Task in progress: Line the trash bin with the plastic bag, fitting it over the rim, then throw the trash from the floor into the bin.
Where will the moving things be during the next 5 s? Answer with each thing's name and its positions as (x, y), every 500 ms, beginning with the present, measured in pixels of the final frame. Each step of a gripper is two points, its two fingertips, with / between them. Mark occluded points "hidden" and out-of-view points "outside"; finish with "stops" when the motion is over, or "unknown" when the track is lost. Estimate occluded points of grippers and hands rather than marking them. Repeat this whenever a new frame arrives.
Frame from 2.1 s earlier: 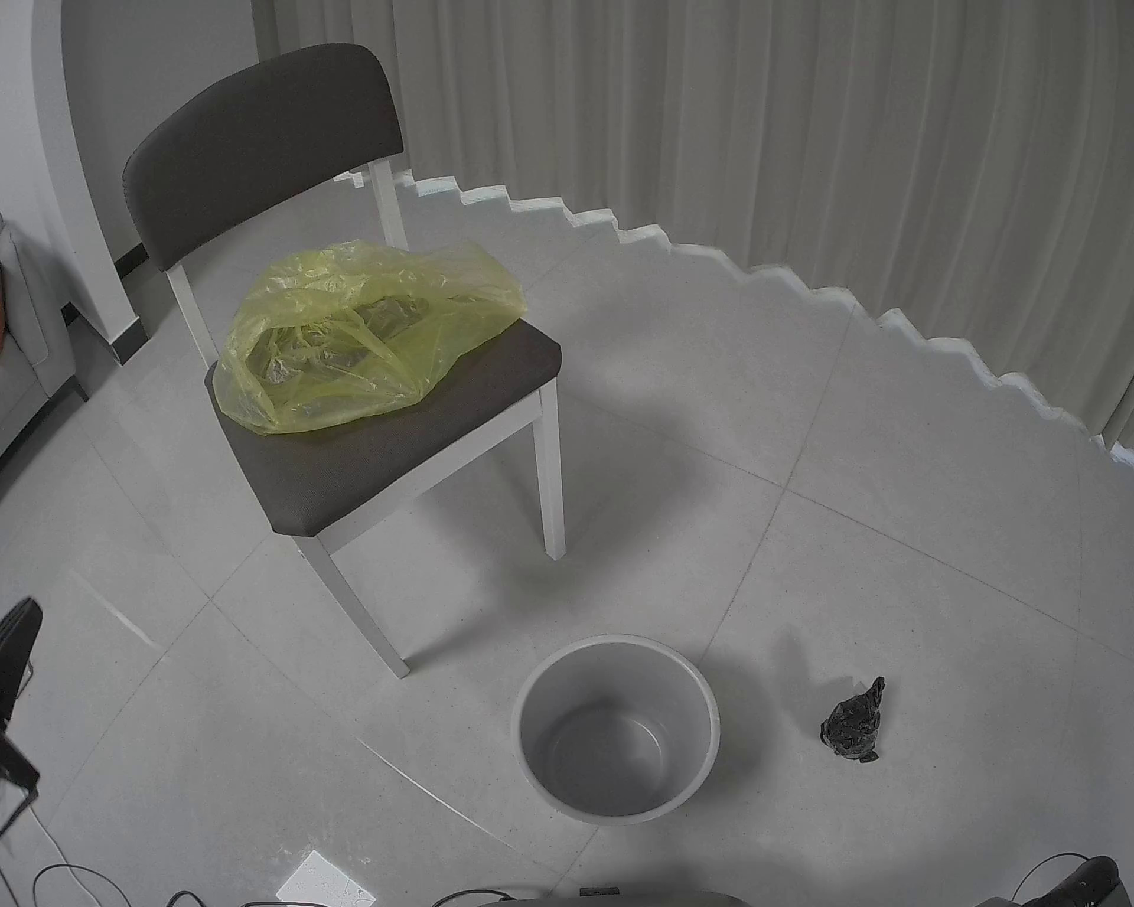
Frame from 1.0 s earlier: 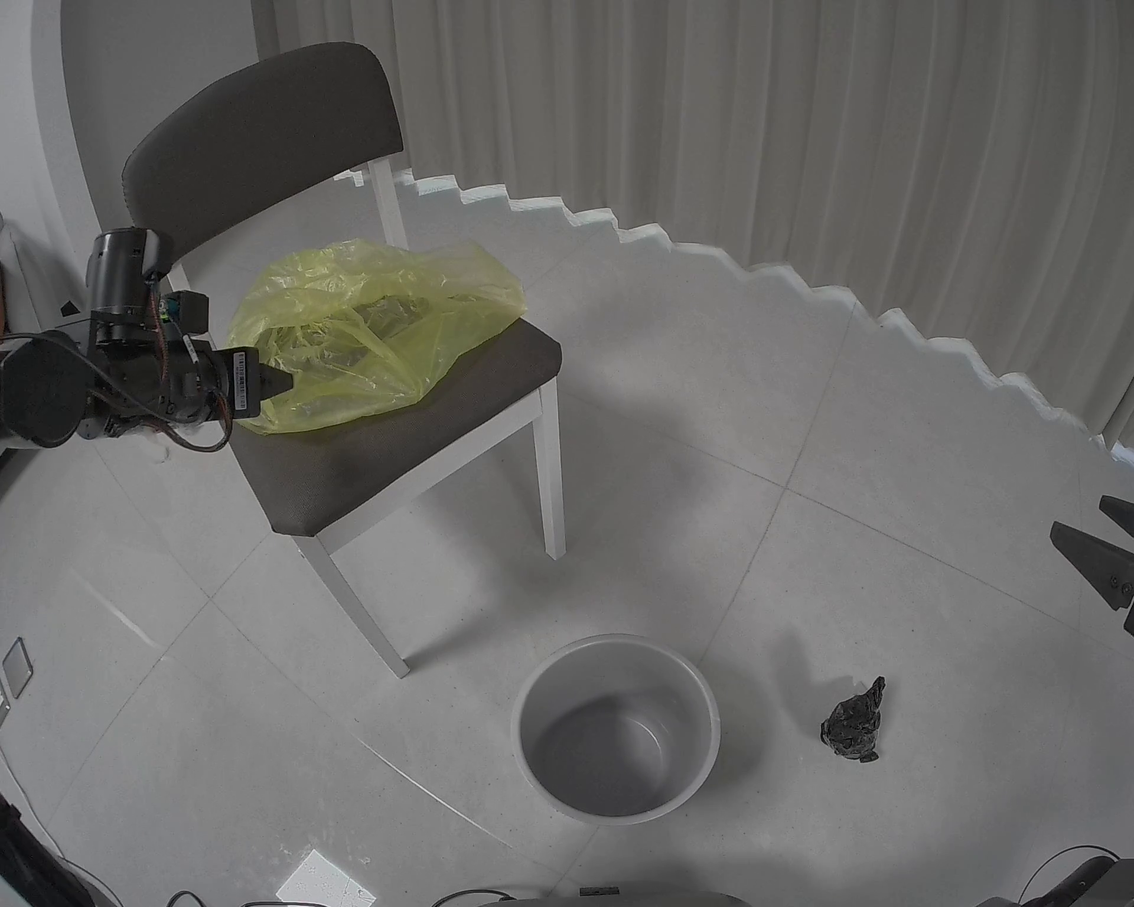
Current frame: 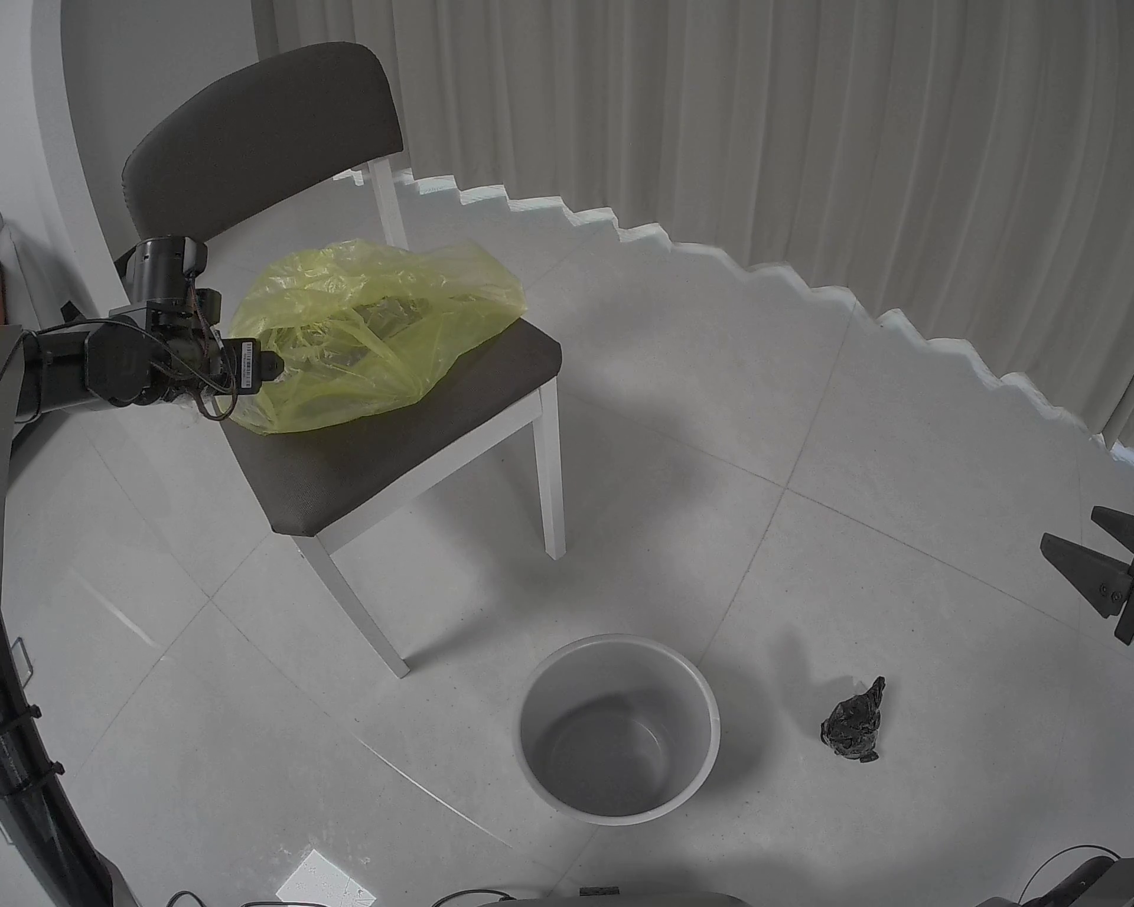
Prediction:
yellow plastic bag: (360, 335) (361, 324) (363, 314) (354, 363) (405, 451) (502, 537) (547, 584) (557, 597) (532, 576) (514, 602) (514, 609)
robot's left gripper: (207, 374)/(281, 373) (249, 385)/(255, 386) (264, 338)/(268, 338) (295, 289)/(299, 289) (353, 400)/(357, 404) (443, 550)/(446, 559) (456, 574)/(459, 585) (463, 541)/(465, 552) (430, 523)/(432, 535) (420, 551)/(421, 564) (433, 529)/(434, 542)
robot's right gripper: (1046, 541)/(1094, 518) (1046, 541)/(1093, 518) (1046, 543)/(1086, 517) (1020, 435)/(1056, 428) (951, 374)/(996, 379) (885, 393)/(935, 396) (823, 423)/(877, 420) (801, 558)/(856, 536) (788, 590)/(843, 556) (780, 528)/(837, 507) (749, 571)/(809, 543)

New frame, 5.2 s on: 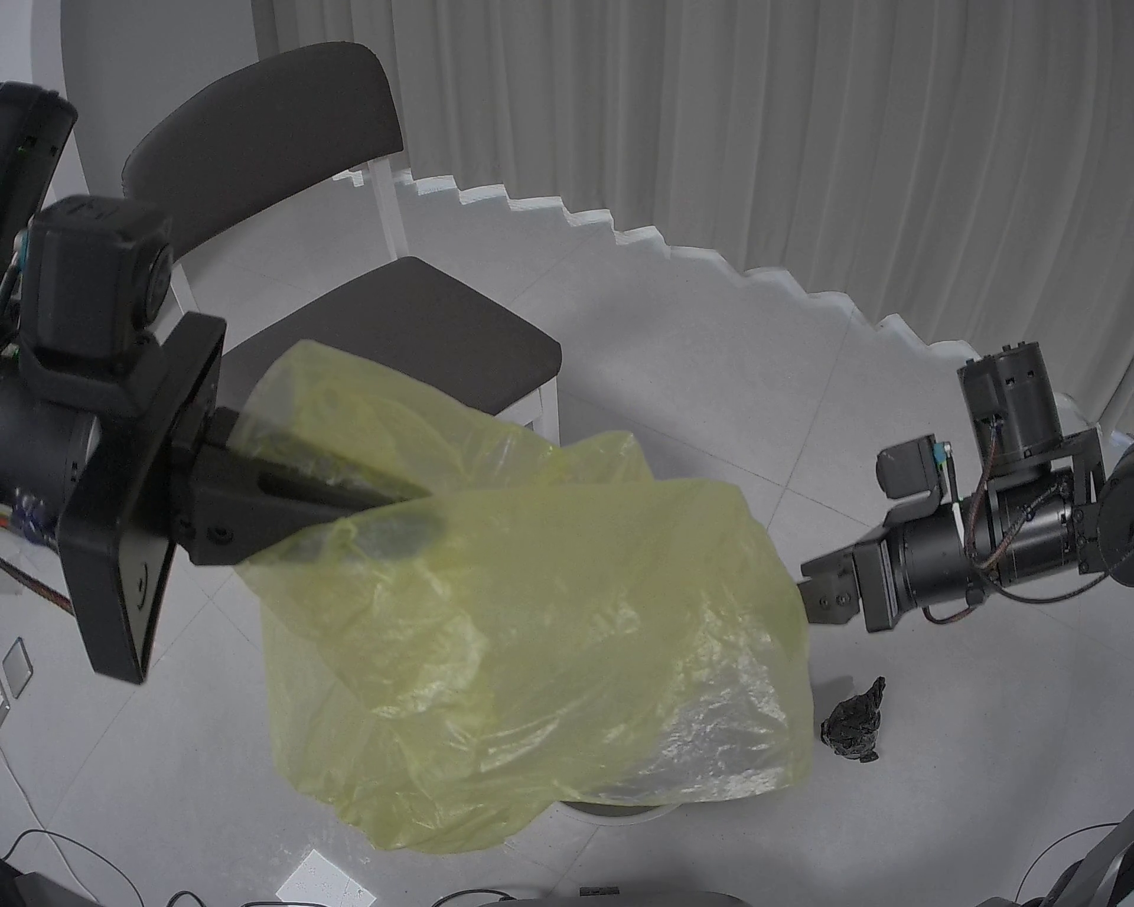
yellow plastic bag: (514, 611) (510, 611) (507, 611) (507, 610) (514, 607) (520, 604) (555, 612) (609, 629) (648, 666) (661, 688) (654, 699)
robot's left gripper: (436, 533)/(437, 545) (410, 534)/(411, 547) (396, 539)/(397, 553) (396, 543)/(396, 557) (410, 530)/(410, 543) (436, 510)/(438, 523) (451, 488)/(454, 496) (474, 621)/(480, 625) (538, 689)/(544, 692) (579, 658)/(583, 660) (556, 673)/(560, 674)
robot's right gripper: (746, 615)/(805, 579) (810, 748)/(856, 670) (791, 652)/(845, 602) (760, 591)/(819, 556) (742, 574)/(802, 545) (767, 585)/(772, 583) (772, 576)/(776, 575) (802, 599)/(805, 597) (814, 632)/(818, 631) (801, 651)/(804, 650) (748, 670)/(751, 668)

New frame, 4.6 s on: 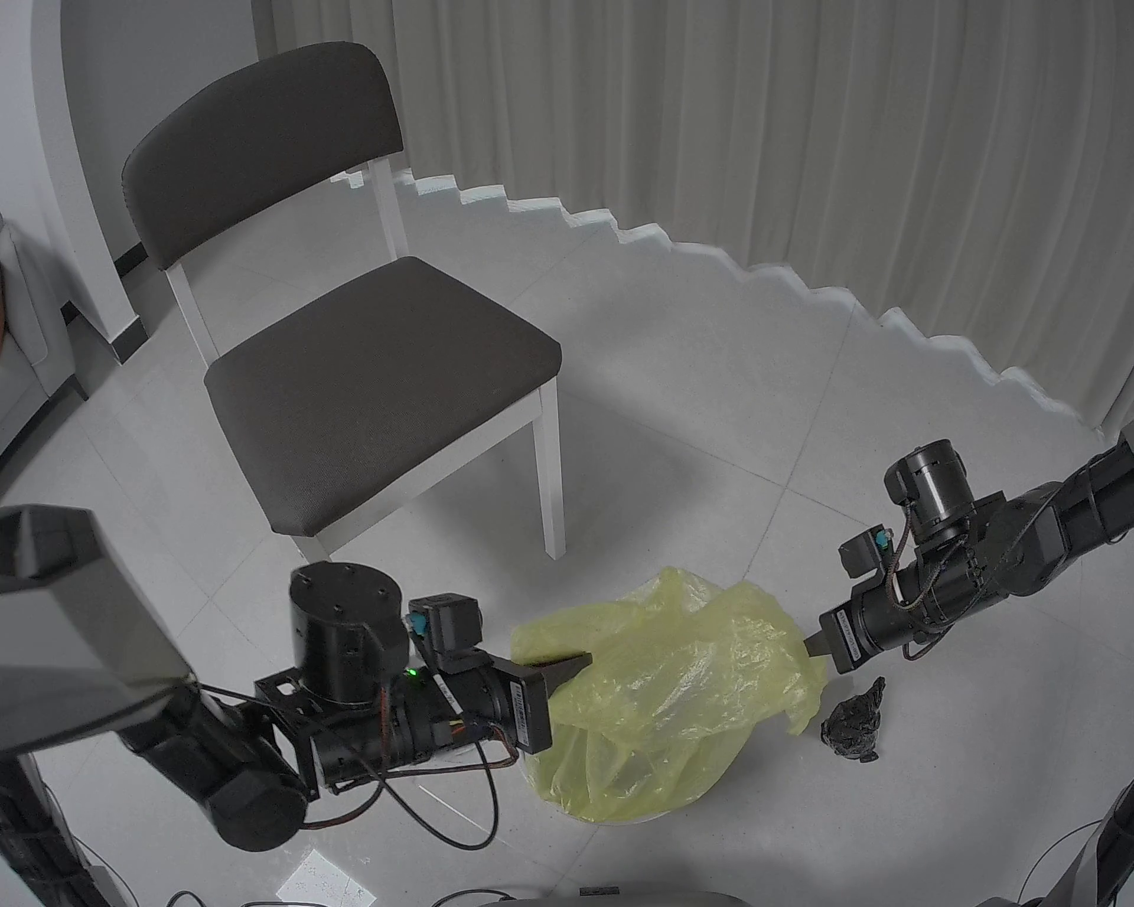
yellow plastic bag: (663, 691) (651, 702) (640, 712) (629, 723) (625, 764) (625, 769) (627, 766) (629, 762) (628, 751) (624, 731) (614, 718)
robot's left gripper: (585, 665)/(589, 667) (549, 672)/(553, 673) (544, 714)/(548, 715) (523, 754)/(527, 755) (491, 778)/(494, 780) (501, 795)/(504, 797) (503, 794)/(506, 796) (475, 785)/(539, 817) (475, 785)/(538, 817) (469, 761)/(535, 789) (456, 708)/(522, 731)
robot's right gripper: (797, 656)/(800, 654) (740, 669)/(743, 667) (758, 666)/(761, 664) (744, 699)/(747, 697) (783, 732)/(785, 729) (778, 738)/(783, 733) (768, 708)/(820, 659) (681, 684)/(735, 632) (665, 695)/(702, 659) (682, 643)/(685, 641) (666, 607)/(669, 605)

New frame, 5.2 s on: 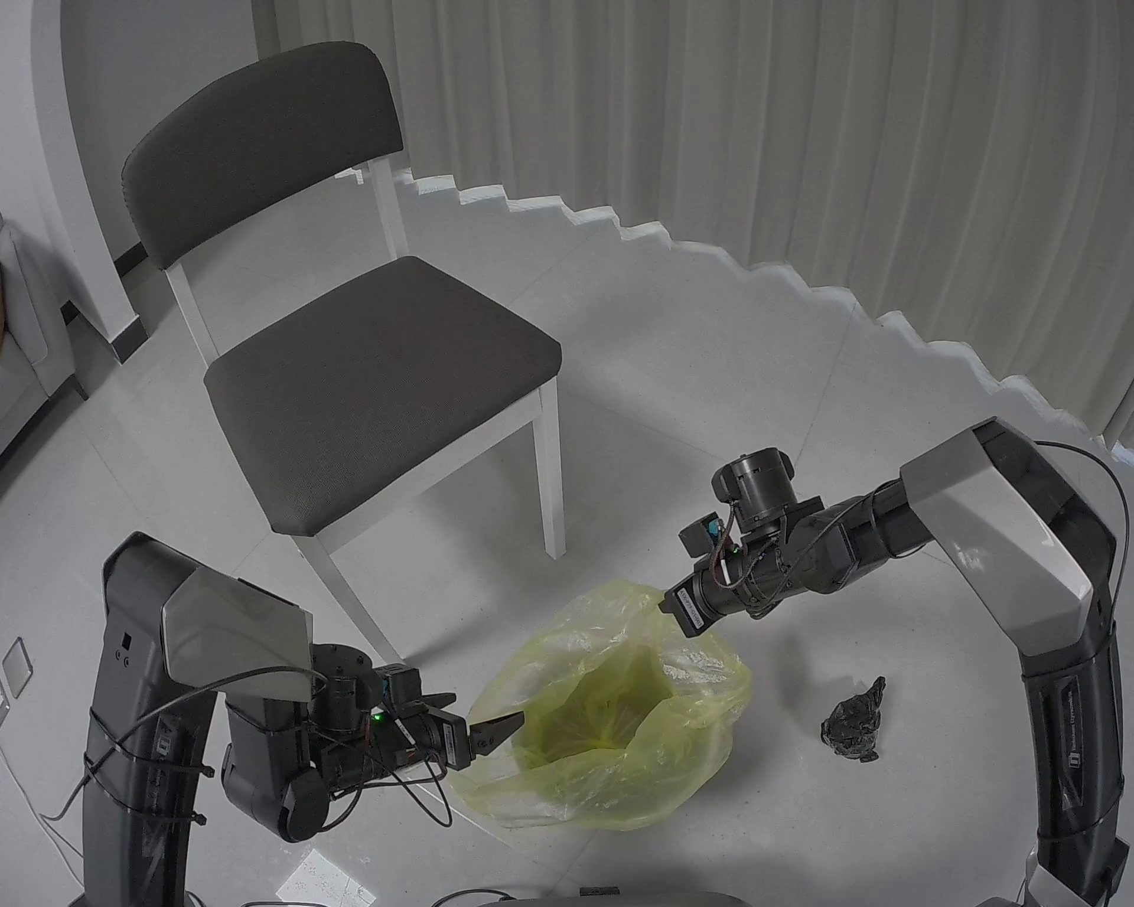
yellow plastic bag: (610, 714) (614, 713) (615, 714) (615, 714) (615, 714) (615, 716) (613, 722) (611, 728) (610, 733) stops
robot's left gripper: (456, 701)/(522, 722) (455, 696)/(520, 712) (457, 698)/(522, 715) (461, 701)/(526, 719) (461, 698)/(527, 716) (461, 697)/(527, 716) (467, 696)/(534, 716) (471, 705)/(538, 726) (477, 718)/(545, 740) (476, 722)/(543, 746) (455, 705)/(526, 735)
robot's right gripper: (663, 610)/(666, 607) (661, 618)/(702, 592) (662, 648)/(719, 606) (630, 745)/(679, 682) (623, 766)/(668, 701) (624, 784)/(661, 716) (626, 792)/(657, 729) (656, 830)/(657, 826) (640, 820)/(642, 816) (652, 878)/(681, 799) (686, 707)/(734, 641)

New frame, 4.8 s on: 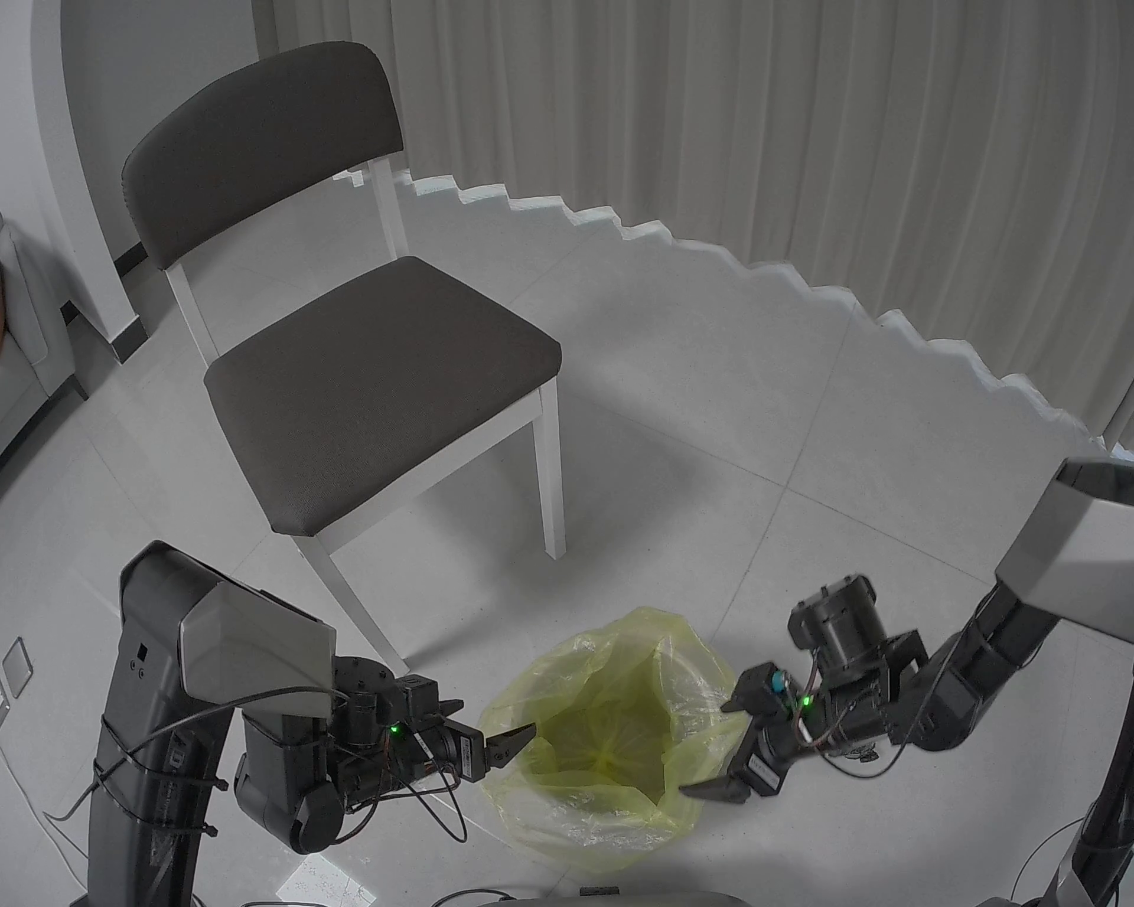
robot's left gripper: (464, 709)/(533, 735) (452, 706)/(523, 738) (447, 713)/(517, 749) (428, 727)/(495, 764) (435, 705)/(503, 745) (425, 697)/(493, 736) (424, 704)/(493, 743) (426, 707)/(494, 746) (427, 705)/(497, 742) (425, 705)/(496, 742) (421, 717)/(492, 754)
robot's right gripper: (685, 793)/(725, 717) (669, 632)/(722, 583) (675, 635)/(730, 598) (676, 639)/(731, 602) (687, 645)/(742, 608) (709, 639)/(766, 599) (686, 615)/(741, 577) (668, 628)/(721, 591) (684, 621)/(737, 587) (760, 589)/(813, 565) (791, 668)/(840, 650)

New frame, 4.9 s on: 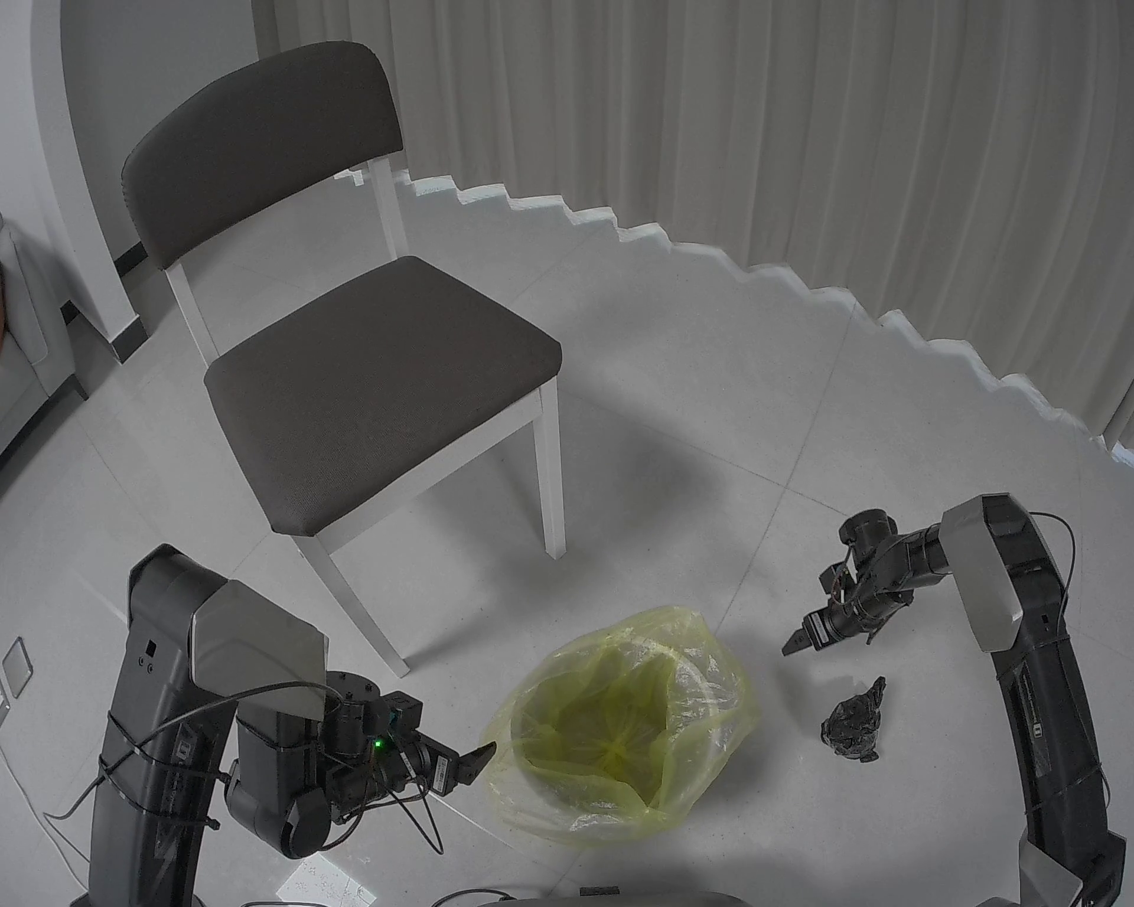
crumpled black trash: (854, 723) (854, 723) (854, 723) (854, 723) (843, 691) (816, 611) (777, 566) (695, 659) (633, 747) (646, 772) (691, 710)
robot's right gripper: (787, 653)/(837, 634) (810, 685)/(859, 667) (842, 692)/(889, 671) (840, 699)/(887, 677) (866, 695)/(868, 694) (869, 595)/(872, 594) (803, 526)/(806, 523) (715, 608)/(717, 604) (646, 733)/(648, 729) (648, 741)/(650, 737) (732, 664)/(734, 661)

